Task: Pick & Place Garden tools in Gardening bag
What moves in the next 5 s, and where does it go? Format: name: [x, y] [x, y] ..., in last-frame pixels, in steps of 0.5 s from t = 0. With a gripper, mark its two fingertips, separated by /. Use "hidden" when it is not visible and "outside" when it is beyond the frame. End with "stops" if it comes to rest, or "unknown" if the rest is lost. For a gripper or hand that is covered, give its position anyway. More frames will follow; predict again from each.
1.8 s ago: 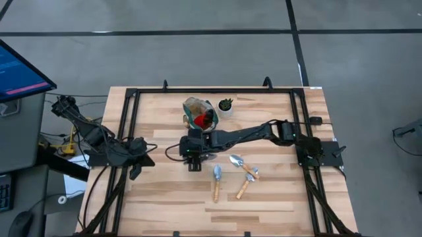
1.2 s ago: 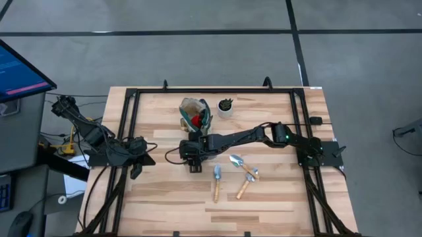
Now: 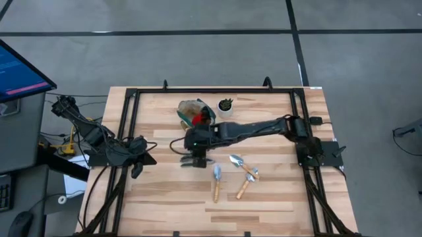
robot's right gripper: [192, 151]/[192, 145] [211, 141]/[212, 135] [206, 131]/[206, 127] [200, 126]/[200, 124] [211, 134]/[211, 134] [206, 127]/[206, 127] [201, 125]/[201, 125] [211, 122]/[211, 122] [210, 126]/[210, 126] [205, 124]/[205, 124] [204, 121]/[204, 121]

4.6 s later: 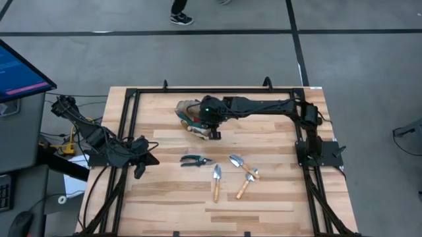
robot's right gripper: [204, 124]/[204, 124] [206, 124]/[206, 124] [211, 132]/[211, 132] [206, 124]/[206, 124] [202, 125]/[202, 125] [203, 134]/[203, 134] [199, 127]/[199, 127] [200, 118]/[200, 118] [201, 116]/[201, 116] [203, 135]/[203, 135] [201, 128]/[201, 128]

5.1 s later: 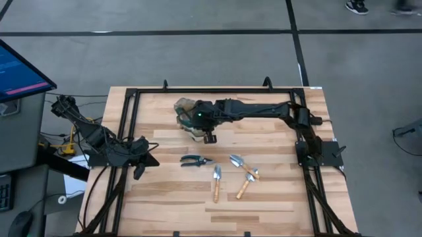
green pruning shears: [196, 161] [196, 161] [196, 161] [196, 161] [196, 161] [196, 163] [188, 141] [189, 127] [188, 120] stops
robot's left gripper: [159, 164]/[159, 164] [159, 164]/[159, 164] [159, 163]/[160, 163] [159, 163]/[159, 167] [158, 165]/[158, 170] stops
robot's right gripper: [200, 126]/[200, 126] [199, 126]/[199, 126] [198, 143]/[198, 138] [190, 163]/[190, 152] [187, 162]/[188, 153] [192, 162]/[192, 160] [188, 139]/[189, 137] [194, 119]/[195, 117] [192, 118]/[194, 116] [193, 113]/[195, 112] [188, 117]/[190, 115]

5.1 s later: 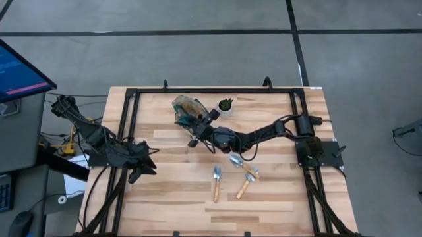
robot's left gripper: [156, 168]/[156, 173] [156, 168]/[156, 173] [156, 168]/[156, 173] [156, 168]/[156, 173] [157, 168]/[156, 173] [157, 167]/[157, 172] [157, 166]/[157, 171] [161, 156]/[162, 161] [162, 142]/[165, 146] [164, 136]/[165, 137] [164, 137]/[164, 137]
robot's right gripper: [188, 118]/[190, 116] [184, 121]/[185, 119] [186, 119]/[188, 116] [185, 121]/[189, 115] [186, 120]/[194, 112] [192, 117]/[193, 116] [190, 116]/[196, 109] [220, 117]/[230, 108] [228, 134]/[236, 126] [212, 117]/[212, 116] [208, 116]/[208, 116]

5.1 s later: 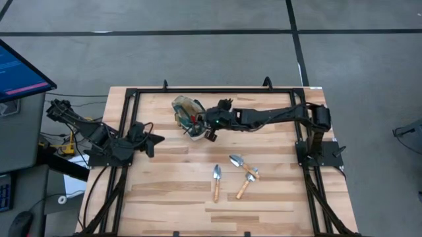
small rake with wooden handle: [247, 183] [247, 183] [247, 183] [247, 183] [247, 183] [247, 183] [243, 185] [240, 186] stops
robot's left gripper: [164, 137]/[164, 137] [165, 139]/[165, 139] [165, 140]/[165, 141] [165, 141]/[165, 141] [165, 139]/[165, 139] [165, 140]/[166, 141] [165, 143]/[166, 144] [165, 144]/[166, 145] [165, 144]/[166, 145] [165, 144]/[166, 145] [173, 146]/[173, 146]
robot's right gripper: [206, 120]/[206, 120] [193, 128]/[193, 128] [214, 115]/[214, 115] [244, 143]/[245, 142] [258, 160]/[250, 154] [249, 168]/[241, 161] [257, 168]/[250, 161] [244, 176]/[238, 169] [244, 168]/[237, 162] [244, 176]/[236, 170] [242, 175]/[242, 174]

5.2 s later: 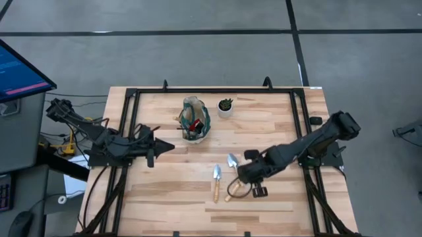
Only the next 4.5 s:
wide trowel with wooden handle: [236, 169] hidden hidden hidden hidden hidden [225, 155] stops
small rake with wooden handle: [237, 187] [235, 184] [232, 181] [229, 178] stops
robot's left gripper: [175, 146]/[175, 146] [175, 146]/[175, 146] [175, 147]/[175, 147] [175, 147]/[175, 147] [175, 147]/[175, 147] [175, 147]/[175, 147] [175, 147]/[175, 147] [193, 150]/[193, 150] [208, 159]/[208, 159] [216, 164]/[216, 164]
robot's right gripper: [248, 179]/[248, 179] [247, 192]/[247, 192] [234, 177]/[234, 177] [224, 162]/[224, 162] [225, 154]/[222, 151] [229, 159]/[223, 153] [228, 162]/[223, 157] [239, 155]/[238, 154] [246, 150]/[246, 149] [246, 166]/[246, 166]

